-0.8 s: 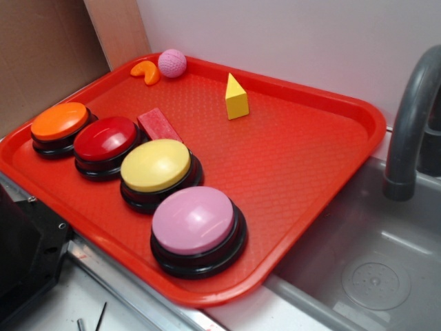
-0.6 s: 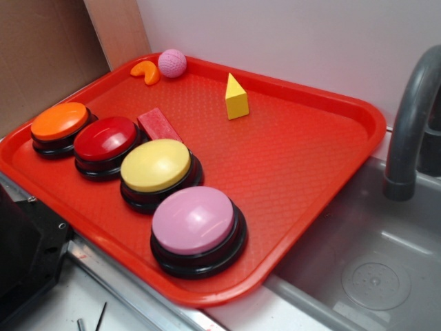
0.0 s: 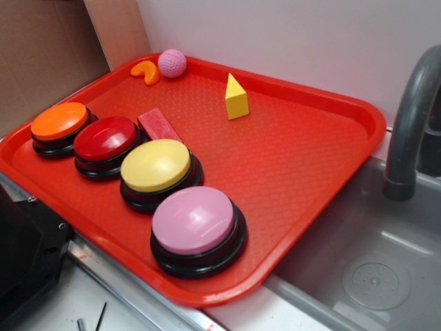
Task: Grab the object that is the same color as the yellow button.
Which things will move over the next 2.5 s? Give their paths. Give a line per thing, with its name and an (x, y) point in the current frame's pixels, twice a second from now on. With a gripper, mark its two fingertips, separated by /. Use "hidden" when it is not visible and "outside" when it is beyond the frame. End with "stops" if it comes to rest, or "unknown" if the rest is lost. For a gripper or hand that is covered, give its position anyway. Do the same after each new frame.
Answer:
yellow triangular block: (236, 99) (236, 99) (236, 99) (236, 99) (238, 99) (247, 96)
robot's right gripper: outside (111, 25)/(168, 21) (180, 64)/(235, 56) (208, 89)/(258, 83) (219, 107)/(266, 104) (232, 106)/(264, 103)

